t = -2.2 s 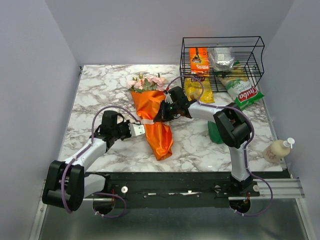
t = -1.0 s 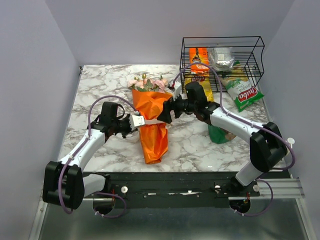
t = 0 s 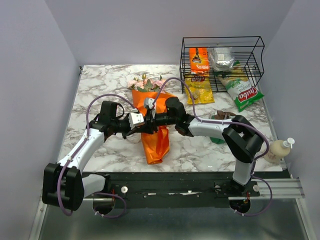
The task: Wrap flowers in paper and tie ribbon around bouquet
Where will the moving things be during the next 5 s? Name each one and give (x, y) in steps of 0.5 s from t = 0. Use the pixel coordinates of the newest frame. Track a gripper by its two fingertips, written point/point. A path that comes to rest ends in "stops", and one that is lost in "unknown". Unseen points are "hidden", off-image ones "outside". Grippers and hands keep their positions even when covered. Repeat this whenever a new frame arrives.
flower bouquet in orange paper: (152, 113) (152, 113) (154, 113) (154, 113) (154, 113) (155, 113) (160, 109) (158, 109) (162, 112) stops
cream ribbon: (148, 125) (148, 125) (143, 126) (143, 126) (144, 126) (147, 123) (151, 123) (147, 122) (149, 126) (148, 132) (148, 132)
robot's left gripper: (141, 130)/(141, 130) (139, 128)/(140, 135) (126, 119)/(128, 134) (117, 111)/(121, 123) (120, 123)/(120, 123) (113, 127)/(113, 127) (96, 126)/(96, 126) (90, 127)/(90, 127) (114, 124)/(114, 124) (116, 129)/(116, 129) (117, 127)/(117, 127)
robot's right gripper: (136, 131)/(137, 127) (138, 128)/(138, 128) (142, 126)/(142, 126) (142, 126)/(142, 126) (142, 120)/(142, 120) (157, 108)/(157, 108) (173, 112)/(173, 112) (175, 111)/(175, 111) (174, 108)/(178, 109) (158, 125)/(162, 118) (149, 168)/(145, 155)

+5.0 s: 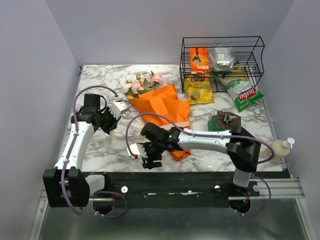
cream ribbon: (148, 132) (148, 132) (148, 131) (149, 128) (154, 128) (155, 126) (157, 126) (157, 127) (157, 128) stops
robot's left gripper: (117, 127)/(117, 127) (117, 126)/(117, 126) (117, 126)/(117, 126) (117, 126)/(117, 126) (120, 134)/(120, 134) (125, 116)/(130, 126) (132, 113)/(137, 122) (131, 128)/(136, 138) (132, 133)/(135, 144) (148, 112)/(151, 124) (172, 124)/(172, 136)
robot's right gripper: (149, 168)/(145, 155) (157, 164)/(154, 152) (153, 155)/(153, 155) (154, 131)/(154, 131) (164, 105)/(164, 105) (156, 99)/(156, 99) (140, 92)/(140, 92) (147, 85)/(147, 85) (159, 87)/(159, 87) (175, 100)/(175, 100) (182, 115)/(182, 115)

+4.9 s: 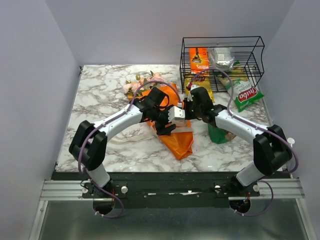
robot's left gripper: (171, 123)/(171, 135) (172, 128)/(172, 133) (173, 129)/(173, 129) (175, 125)/(175, 125) (174, 121)/(174, 121) (175, 119)/(175, 119) (177, 116)/(177, 116) (176, 115)/(176, 115) (174, 114)/(174, 114) (173, 114)/(173, 114) (169, 116)/(170, 117)
robot's right gripper: (181, 114)/(181, 114) (178, 118)/(178, 118) (176, 122)/(176, 122) (171, 121)/(171, 121) (172, 125)/(179, 123) (184, 117)/(191, 115) (176, 131)/(183, 127) (172, 130)/(179, 125) (170, 128)/(174, 126) (172, 129)/(172, 129) (169, 131)/(169, 131)

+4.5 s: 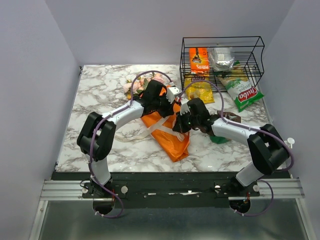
flower bouquet in orange paper: (162, 113) (162, 113) (162, 113) (162, 113) (162, 113) (163, 112) (159, 113) (156, 115) stops
robot's left gripper: (173, 114)/(173, 114) (169, 116)/(170, 117) (155, 103)/(160, 112) (180, 149)/(170, 164) (184, 152)/(172, 164) (177, 160)/(176, 161) (162, 162)/(162, 162) (157, 162)/(153, 166) (164, 150)/(155, 162) (133, 132)/(134, 147) (127, 130)/(130, 143)
robot's right gripper: (172, 129)/(172, 129) (169, 131)/(169, 131) (176, 123)/(176, 123) (176, 120)/(176, 120) (176, 120)/(176, 120) (182, 115)/(182, 115) (184, 111)/(184, 111) (182, 110)/(182, 110) (179, 113)/(179, 113) (178, 110)/(178, 110) (177, 110)/(177, 110)

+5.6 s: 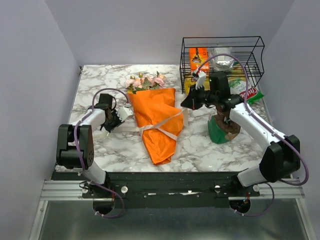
flower bouquet in orange paper: (156, 116) (153, 113) (150, 107) (149, 102) (149, 101) stops
cream ribbon: (156, 127) (154, 125) (151, 124) (149, 122) (149, 122) (149, 122) (149, 122) (148, 122) (149, 123) (152, 123) (154, 122)
robot's left gripper: (113, 129)/(113, 129) (95, 121)/(95, 121) (83, 120)/(83, 120) (77, 124)/(77, 124) (72, 125)/(72, 125) (68, 125)/(68, 125) (66, 125)/(66, 125) (84, 113)/(84, 113) (107, 109)/(113, 120) (129, 112)/(131, 126) (132, 121)/(132, 121)
robot's right gripper: (182, 104)/(182, 104) (198, 112)/(198, 112) (205, 116)/(205, 116) (214, 116)/(214, 116) (219, 117)/(219, 117) (221, 115)/(221, 115) (222, 114)/(222, 114) (211, 96)/(211, 96) (203, 94)/(203, 94) (201, 93)/(201, 93) (198, 82)/(198, 82)

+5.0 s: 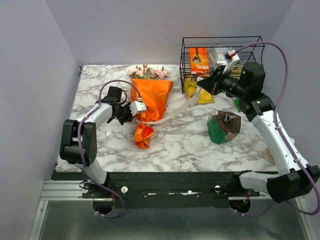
cream ribbon: (154, 121) (155, 110) (150, 116) (144, 121) (142, 125) (143, 126) stops
robot's left gripper: (132, 120)/(132, 120) (127, 122)/(127, 122) (126, 124)/(126, 124) (126, 113)/(126, 113) (135, 122)/(135, 122) (136, 124)/(136, 124) (136, 123)/(136, 123) (136, 122)/(136, 123) (127, 120)/(131, 126) (132, 123)/(134, 128) (132, 113)/(132, 113)
robot's right gripper: (198, 82)/(198, 82) (213, 84)/(213, 84) (222, 90)/(222, 90) (192, 111)/(192, 111) (168, 114)/(175, 106) (143, 121)/(144, 114) (137, 119)/(138, 115) (134, 119)/(134, 119) (137, 120)/(137, 120) stops

